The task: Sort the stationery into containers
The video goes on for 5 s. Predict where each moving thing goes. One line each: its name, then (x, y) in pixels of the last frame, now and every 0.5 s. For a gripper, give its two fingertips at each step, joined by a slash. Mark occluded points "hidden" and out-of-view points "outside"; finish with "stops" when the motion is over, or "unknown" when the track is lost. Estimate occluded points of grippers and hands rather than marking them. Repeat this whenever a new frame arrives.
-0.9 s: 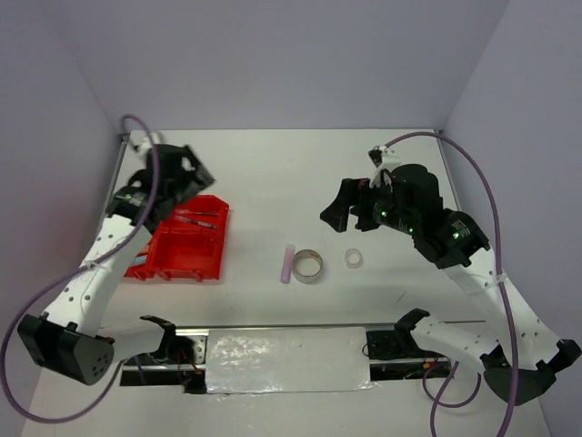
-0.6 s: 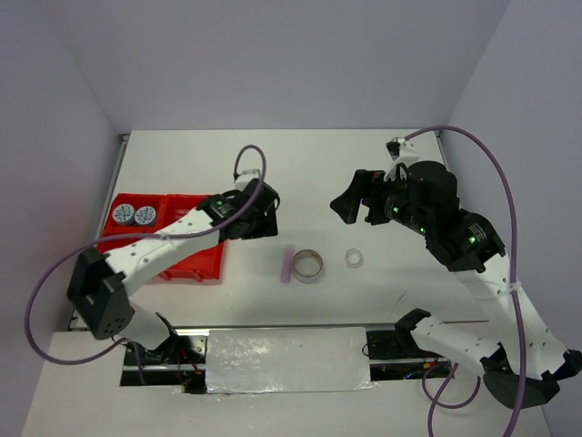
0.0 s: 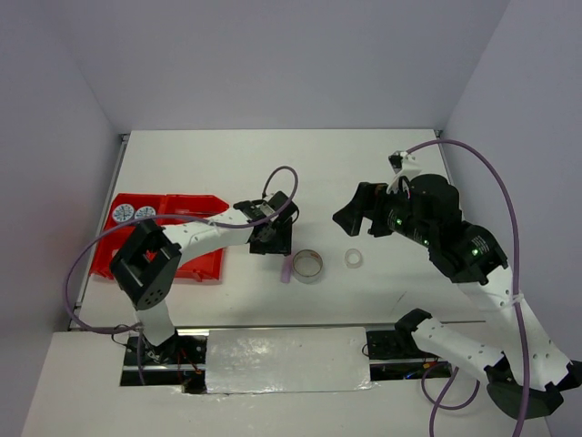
pink highlighter: (287, 263) (287, 263) (269, 242) (208, 235) (128, 251) (129, 254) (129, 254) (129, 254) (129, 254) hidden hidden
large tape roll: (307, 266) (310, 266) (312, 267) (312, 267) (312, 267) (312, 267) (312, 267) (301, 252) (250, 208) (183, 239) (186, 251)
robot's left gripper: (264, 252)/(285, 253) (274, 257)/(295, 259) (282, 259)/(284, 259) (142, 193)/(145, 189) (107, 257)/(119, 238) (157, 211)/(183, 193) (285, 248)/(312, 253) (288, 268)/(294, 269) (223, 200)/(223, 200) (155, 255)/(158, 254) (159, 253)/(171, 245)
robot's right gripper: (335, 215)/(365, 212) (337, 217)/(367, 214) (337, 218)/(366, 215) (333, 218)/(361, 214) (329, 219)/(357, 214) (335, 212)/(366, 211) (358, 210)/(390, 216) (355, 218)/(387, 223) (351, 218)/(383, 221) (339, 215)/(369, 218) (336, 215)/(366, 216)

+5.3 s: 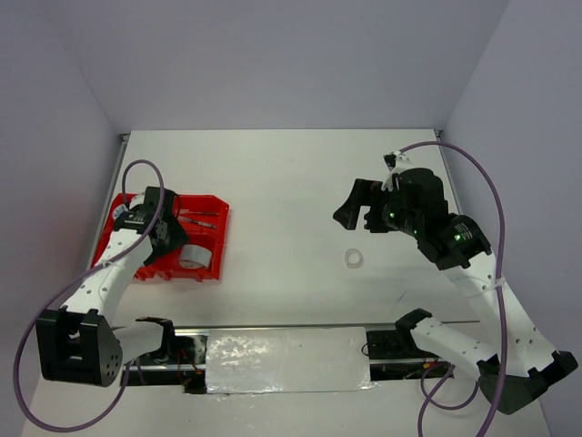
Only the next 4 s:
small clear tape roll: (354, 259) (354, 259) (354, 259) (352, 259) (294, 213) (198, 229) (171, 247) stops
robot's left gripper: (155, 258)/(178, 244) (216, 214)/(246, 210) (329, 242)/(351, 250) (335, 254)/(350, 260) (317, 243)/(317, 243) (160, 222)/(160, 222) (151, 248)/(162, 242) (141, 240)/(170, 226) (121, 242)/(155, 227)
robot's right gripper: (335, 214)/(365, 216) (343, 212)/(374, 218) (401, 207)/(432, 227) (403, 219)/(435, 235) (392, 215)/(426, 229) (359, 211)/(389, 219) (343, 206)/(373, 213) (347, 196)/(378, 200) (396, 200)/(434, 203)

